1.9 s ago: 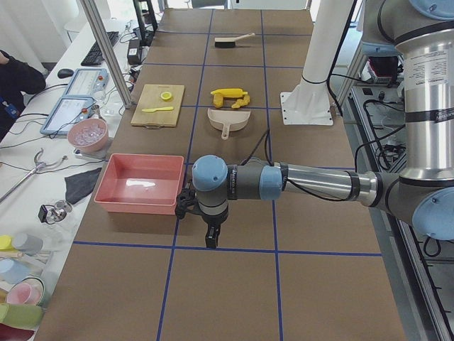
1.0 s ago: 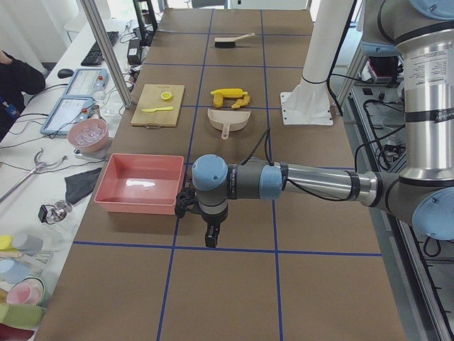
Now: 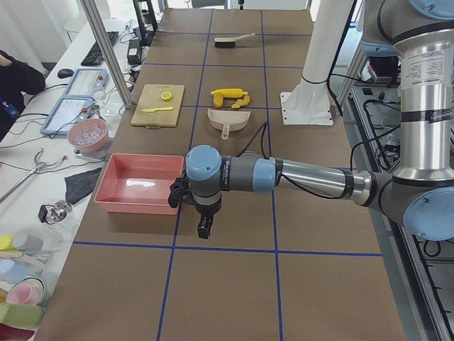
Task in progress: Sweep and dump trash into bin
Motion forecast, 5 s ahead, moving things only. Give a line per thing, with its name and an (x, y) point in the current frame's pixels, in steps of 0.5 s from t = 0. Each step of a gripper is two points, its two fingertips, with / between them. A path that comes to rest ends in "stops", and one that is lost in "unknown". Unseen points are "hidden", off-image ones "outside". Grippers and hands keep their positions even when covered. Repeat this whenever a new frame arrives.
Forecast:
beige hand brush with black bristles: (230, 40) (230, 40) (230, 40) (230, 40) (230, 40) (230, 40) (230, 40) (232, 39) (237, 38) (244, 49) (252, 61)
robot's left gripper: (206, 233)/(213, 208) (186, 180)/(199, 161) (185, 126)/(202, 114) (188, 107)/(206, 101) (193, 104)/(211, 99) (196, 113)/(215, 113) (205, 114)/(224, 113) (209, 113)/(227, 113) (215, 117)/(233, 118) (219, 121)/(237, 121) (217, 122)/(235, 122)
robot's right gripper: (242, 10)/(240, 5) (243, 17)/(242, 12) (244, 25)/(244, 19) (244, 33)/(244, 27) (246, 37)/(246, 31) (246, 40)/(246, 34) (246, 40)/(246, 37) (247, 38)/(247, 36) (254, 35)/(253, 33) (260, 47)/(260, 45) (273, 57)/(274, 55)

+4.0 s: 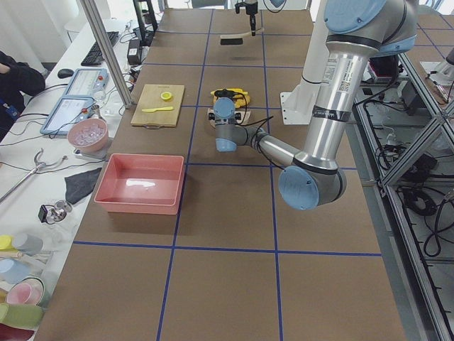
beige hand brush with black bristles: (237, 38) (245, 50) (253, 62) (256, 72) (252, 79) (247, 85) (244, 90) (241, 91) (239, 92) (240, 87) (238, 81)
yellow toy corn cob: (229, 93) (229, 93) (229, 93) (229, 94) (228, 95) (227, 96) (226, 98) (223, 100) (221, 102) (224, 102) (226, 101)
yellow-brown toy potato: (218, 100) (218, 100) (218, 100) (218, 101) (217, 102) (217, 103) (215, 103) (211, 103) stops
robot's left gripper: (216, 118)/(234, 118) (219, 122)/(237, 121) (217, 122)/(235, 122) (217, 126)/(234, 126) (221, 127)/(238, 126) stops
robot's right gripper: (254, 36)/(254, 34) (261, 48)/(261, 46) (274, 58)/(274, 56) (276, 69)/(276, 67) (272, 77)/(273, 75) (266, 84)/(267, 82) (260, 88)/(261, 86) (257, 89)/(258, 87) (256, 90)/(258, 88) (257, 83)/(258, 81) (257, 77)/(258, 75)

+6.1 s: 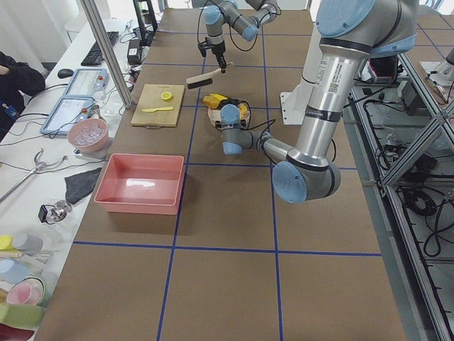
beige hand brush with black bristles: (205, 77) (206, 83) (206, 89) (209, 92) (213, 94) (217, 95) (221, 94) (224, 91) (228, 88) (234, 92) (238, 96)
yellow-brown toy potato: (211, 102) (211, 102) (211, 102) (214, 103) (217, 106) (219, 108) (221, 109) (221, 109) (221, 109) (221, 111) (220, 113)
robot's right gripper: (224, 71)/(223, 69) (220, 76)/(218, 73) (222, 79)/(220, 77) (226, 82)/(223, 80) (232, 84)/(229, 82) (236, 85)/(233, 83) (236, 79)/(233, 77) (236, 72)/(234, 70) (243, 78)/(243, 76) (253, 87)/(253, 85) (255, 94)/(255, 91)

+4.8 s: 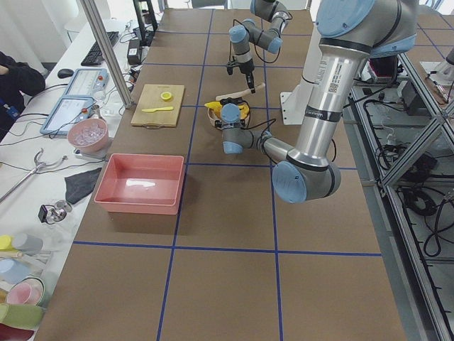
beige hand brush with black bristles: (237, 95) (239, 97) (240, 96) (239, 90) (249, 93) (252, 94) (246, 92) (239, 84) (231, 66) (227, 52) (225, 38)
robot's right gripper: (254, 91)/(254, 89) (256, 95)/(256, 92) (257, 93)/(257, 91) (258, 84)/(258, 82) (268, 86)/(267, 84) (273, 90)/(272, 87) (268, 90)/(267, 87) (258, 79)/(257, 77) (249, 62)/(249, 60) (242, 48)/(243, 46) (240, 37)/(241, 35)

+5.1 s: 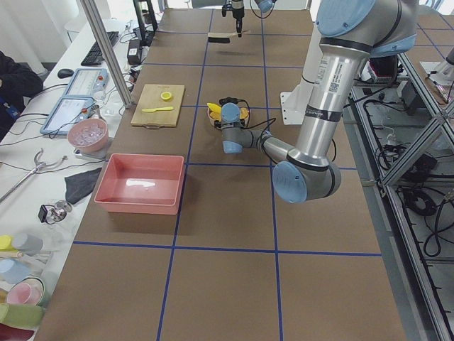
beige hand brush with black bristles: (224, 36) (228, 36) (231, 36) (232, 36) (232, 37) (233, 37) (235, 38) stops
beige dustpan: (228, 119) (228, 118) (228, 116) (225, 112) (222, 106) (213, 103) (194, 103) (176, 104) (168, 112) (162, 123) (162, 129)
yellow toy corn cob: (223, 111) (222, 109) (221, 108) (218, 103) (214, 98) (204, 96) (185, 100) (167, 104) (159, 118) (155, 134) (152, 154)
yellow-brown toy potato: (219, 116) (218, 115) (217, 114) (215, 110) (212, 105) (204, 103) (189, 108) (173, 112) (169, 123) (168, 136) (165, 150)
knobbly toy ginger root: (240, 114) (240, 112) (239, 111) (237, 106) (234, 101) (224, 96) (204, 92) (184, 89) (168, 104) (153, 124) (142, 146)
robot's left gripper: (221, 125)/(238, 125) (222, 126)/(237, 125) (226, 126)/(233, 126) (227, 124)/(233, 124) (225, 118)/(231, 118) (213, 114)/(220, 113) (201, 112)/(207, 110) (190, 112)/(195, 108) (182, 122)/(186, 116) (183, 129)/(184, 122) (188, 128)/(186, 120)
robot's right gripper: (241, 36)/(241, 34) (246, 35)/(246, 33) (248, 35)/(248, 33) (248, 35)/(249, 34) (248, 36)/(249, 34) (249, 36)/(249, 35) (249, 37)/(249, 35) (249, 37)/(249, 33) (249, 31)/(251, 26) (251, 19)/(252, 15) (244, 7)/(245, 1)

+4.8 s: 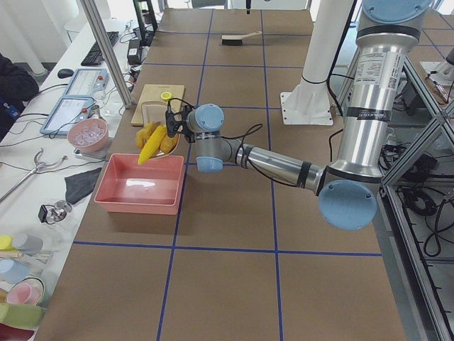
beige dustpan: (160, 129) (166, 129) (171, 127) (176, 115) (181, 103) (189, 97) (205, 102) (223, 109) (228, 115) stops
yellow toy corn cob: (152, 143) (151, 166) (150, 183) (151, 185) stops
yellow-brown toy potato: (168, 143) (160, 157) (153, 167) (149, 168) (145, 170) stops
knobbly toy ginger root: (145, 134) (138, 159) (132, 178) stops
robot's left gripper: (184, 130)/(183, 122) (192, 127)/(190, 119) (193, 124)/(191, 116) (192, 122)/(191, 114) (194, 117)/(198, 111) (196, 114)/(203, 112) (204, 115)/(211, 115) (219, 119)/(225, 119) (222, 125)/(227, 126) stops
robot's right gripper: (249, 14)/(250, 9) (242, 1)/outside stops

